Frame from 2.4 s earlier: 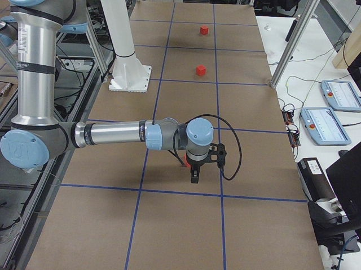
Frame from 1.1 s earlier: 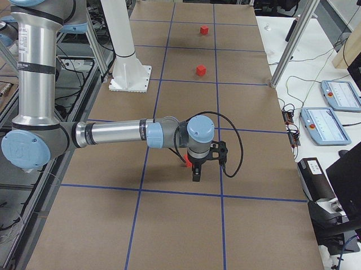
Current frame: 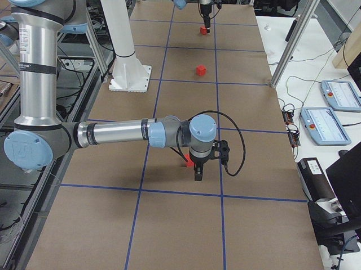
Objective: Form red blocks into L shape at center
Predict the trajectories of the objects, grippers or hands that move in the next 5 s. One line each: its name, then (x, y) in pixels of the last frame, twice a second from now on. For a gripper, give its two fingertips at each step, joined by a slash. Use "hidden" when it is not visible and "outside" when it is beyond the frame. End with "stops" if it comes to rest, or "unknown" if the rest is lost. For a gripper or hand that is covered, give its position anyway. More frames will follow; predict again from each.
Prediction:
red cube: (201, 70) (201, 70) (201, 70) (201, 70) (201, 70) (201, 70) (202, 69) (204, 68) (204, 70) (204, 73) (205, 77)
robot's left gripper: (205, 31)/(207, 35) (203, 46)/(207, 52) (202, 56)/(206, 63) (201, 63)/(205, 70) (201, 63)/(205, 71) (200, 64)/(204, 72) (201, 66)/(204, 72) (204, 65)/(206, 70) (208, 67)/(209, 72) (207, 75)/(208, 80) (206, 76)/(206, 81)

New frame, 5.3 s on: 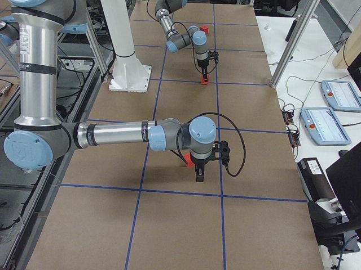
robot's left gripper: (206, 76)/(206, 81) (205, 74)/(206, 82) (207, 72)/(207, 80) (212, 65)/(212, 73) (213, 52)/(214, 58) (212, 37)/(212, 43) stops
robot's right gripper: (199, 158)/(199, 177) (199, 158)/(199, 177) (199, 158)/(199, 177) (205, 149)/(207, 168) (207, 136)/(213, 152) (201, 138)/(208, 154) (196, 143)/(203, 158) (192, 146)/(199, 160) (189, 150)/(196, 163) (186, 152)/(193, 165) (187, 155)/(192, 166)

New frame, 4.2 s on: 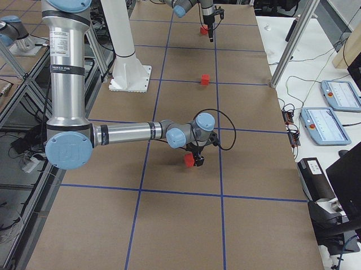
red cube: (190, 160) (190, 160) (192, 157) (199, 141) (209, 105) (206, 82) (200, 69) (197, 67) (196, 69) (197, 73) (197, 75)
robot's left gripper: (212, 35)/(212, 41) (212, 35)/(212, 41) (212, 35)/(212, 42) (211, 34)/(211, 41) (214, 23)/(212, 30) (218, 7)/(216, 13) outside/(218, 5) stops
robot's right gripper: (188, 151)/(195, 164) (186, 153)/(192, 166) (189, 155)/(193, 163) (202, 132)/(206, 139) (210, 99)/(213, 106) (203, 75)/(205, 82) (195, 62)/(196, 69) (194, 63)/(194, 69) (195, 67)/(195, 72) (196, 71)/(196, 76) (196, 74)/(196, 79)

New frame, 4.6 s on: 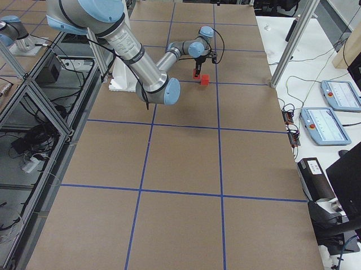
robot's left gripper: outside/(218, 5) outside/(218, 5) outside/(218, 5) outside/(218, 5) outside/(218, 5) outside/(218, 5) outside/(219, 5) (218, 4)/(218, 10) (209, 18)/(209, 23) (207, 22)/(209, 26) (205, 22)/(208, 27)
robot's right gripper: (196, 71)/(196, 76) (196, 74)/(196, 79) (197, 75)/(197, 80) (197, 75)/(197, 80) (198, 74)/(198, 81) (199, 74)/(199, 81) (204, 71)/(203, 79) (210, 70)/(209, 80) (212, 79)/(212, 90) (213, 82)/(214, 92) (213, 83)/(214, 94)

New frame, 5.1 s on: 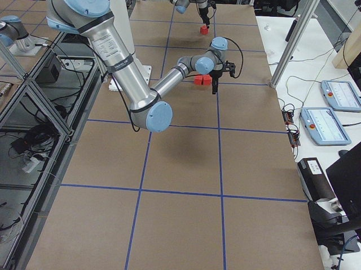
red cube: (204, 30) (204, 30) (205, 30) (208, 34) (216, 42) hidden hidden hidden hidden hidden hidden
robot's left gripper: (204, 23)/(208, 27) (203, 26)/(206, 31) (203, 27)/(206, 31) (207, 29)/(209, 32) (217, 37)/(221, 40) (211, 56)/(217, 58) (207, 66)/(213, 67) (204, 70)/(210, 71) stops
robot's right gripper: (213, 83)/(214, 94) (213, 84)/(213, 94) (213, 84)/(213, 95) (213, 84)/(213, 95) (216, 87)/(216, 98) (219, 90)/(219, 102) stops

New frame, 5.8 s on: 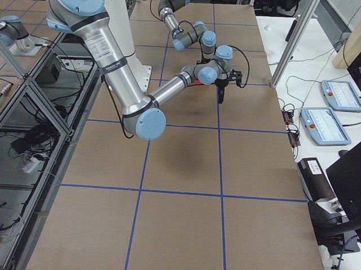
robot's left gripper: (203, 73)/(209, 74) (203, 73)/(209, 74) (202, 72)/(211, 74) (203, 69)/(214, 71) (204, 53)/(215, 56) (202, 28)/(210, 34) (206, 13)/(209, 20) outside/(207, 4) outside/(206, 0) stops
robot's right gripper: (220, 92)/(220, 103) (220, 92)/(220, 103) (220, 92)/(220, 103) (220, 91)/(220, 103) (223, 92)/(223, 103) (228, 102)/(228, 114) (231, 124)/(233, 138) (226, 143)/(228, 160) (213, 162)/(215, 181) (209, 169)/(210, 189) (204, 166)/(204, 186)

